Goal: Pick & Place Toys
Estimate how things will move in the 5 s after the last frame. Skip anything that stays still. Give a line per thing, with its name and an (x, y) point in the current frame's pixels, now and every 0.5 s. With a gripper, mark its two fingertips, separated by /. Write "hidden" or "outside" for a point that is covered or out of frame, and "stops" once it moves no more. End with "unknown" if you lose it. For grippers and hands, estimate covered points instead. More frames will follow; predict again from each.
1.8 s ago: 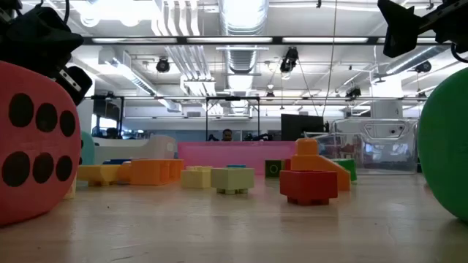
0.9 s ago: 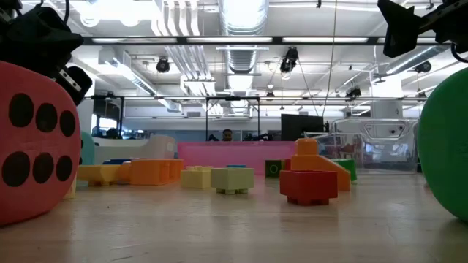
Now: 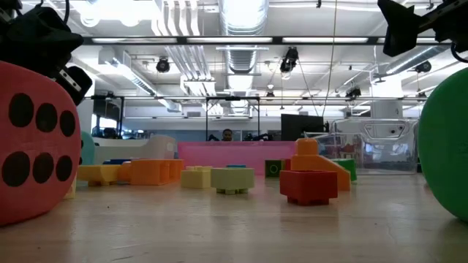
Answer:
robot's left gripper: (80, 43)/(79, 42) (80, 43)/(79, 42) (89, 23)/(88, 22) (115, 40)/(115, 39) (130, 39)/(130, 39) (151, 53)/(154, 36) (159, 105)/(176, 89) (166, 135)/(184, 126) (164, 136)/(183, 128) (159, 155)/(180, 149) (160, 175)/(180, 170)
robot's right gripper: outside outside outside/(351, 26) outside/(355, 38) outside/(354, 37) outside/(354, 37) outside/(354, 36) outside/(357, 32) stops

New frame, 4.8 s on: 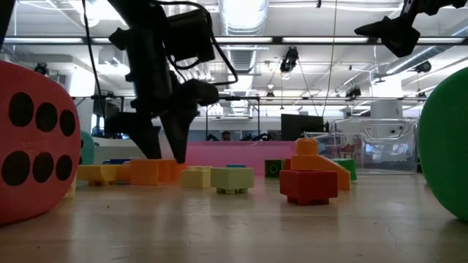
long orange block: (152, 172) (153, 160) (155, 148) (162, 116) (138, 115) (113, 133) (108, 142) (106, 148) hidden hidden hidden
robot's left gripper: (160, 168)/(181, 163) (157, 181)/(171, 179) (160, 174)/(173, 170) (182, 115)/(194, 107) (139, 121)/(151, 118) (115, 140)/(127, 142) (113, 142)/(125, 144) (107, 154)/(119, 158) (101, 152)/(124, 160) (127, 137)/(145, 141) (138, 134)/(143, 135)

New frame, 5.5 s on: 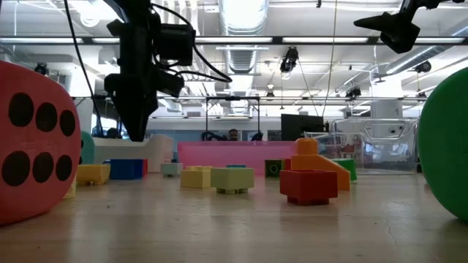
red block: (132, 167) (132, 167) (132, 167) (132, 167) (147, 132) (138, 131) (127, 148) hidden hidden hidden hidden
robot's left gripper: (140, 142)/(134, 141) (133, 158)/(124, 159) (127, 173)/(117, 177) (127, 171)/(122, 174) (153, 125)/(155, 123) (134, 137)/(146, 138) (118, 156)/(130, 158) (118, 158)/(130, 160) (117, 162)/(129, 164) (112, 161)/(133, 164) (118, 146)/(138, 148)

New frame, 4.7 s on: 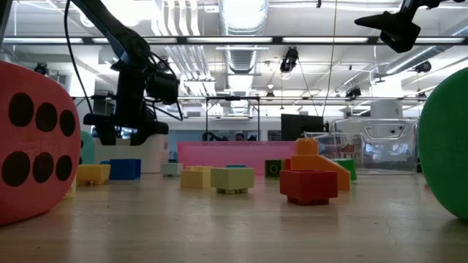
blue block: (122, 169) (122, 169) (122, 169) (122, 169) (122, 169) (123, 169) (127, 164) (129, 141) (125, 124) (112, 132) (99, 140)
robot's left gripper: (111, 159)/(133, 163) (135, 128)/(150, 126) (137, 124)/(133, 120) (130, 156)/(123, 157) (131, 162)/(124, 163) (125, 173)/(117, 176) (131, 169)/(127, 170) (160, 122)/(167, 119) (119, 132)/(130, 133) (94, 148)/(106, 150) (90, 151)/(102, 153)

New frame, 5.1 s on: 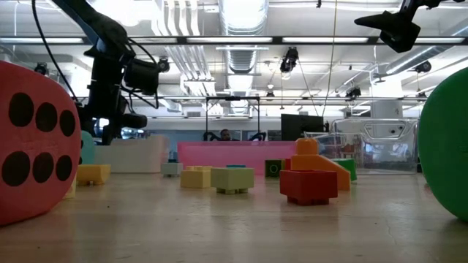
dark yellow block: (92, 174) (92, 174) (92, 174) (92, 174) (92, 174) (91, 174) (90, 174) (93, 174) (114, 151) (129, 131) (129, 128)
robot's left gripper: (90, 151)/(102, 153) (84, 149)/(112, 154) (94, 134)/(126, 139) (114, 115)/(141, 112) (97, 130)/(91, 119) (59, 162)/(92, 162) (68, 172)/(119, 170) (83, 179)/(118, 179) (100, 177)/(117, 176) (142, 116)/(154, 114) (119, 133)/(129, 133)

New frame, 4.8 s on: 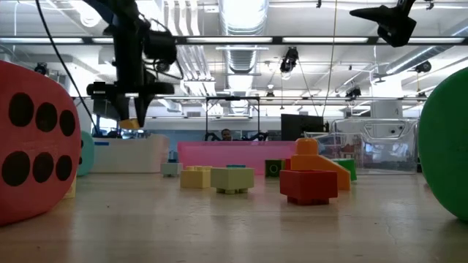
dark yellow block: (130, 125) (127, 132) (124, 140) (121, 148) hidden hidden hidden hidden hidden hidden hidden
robot's left gripper: (129, 127)/(139, 127) (115, 141)/(125, 142) (120, 144)/(130, 144) (117, 151)/(128, 152) (114, 151)/(130, 153) (114, 148)/(134, 150) (131, 124)/(150, 123) (169, 87)/(185, 77) (183, 66)/(197, 47) stops
robot's right gripper: outside/(351, 12) outside/(350, 15) outside/(349, 16) outside/(349, 16) outside/(349, 16) outside/(349, 15) outside/(351, 16) outside/(363, 12) outside/(365, 26) (387, 0)/(426, 39) outside

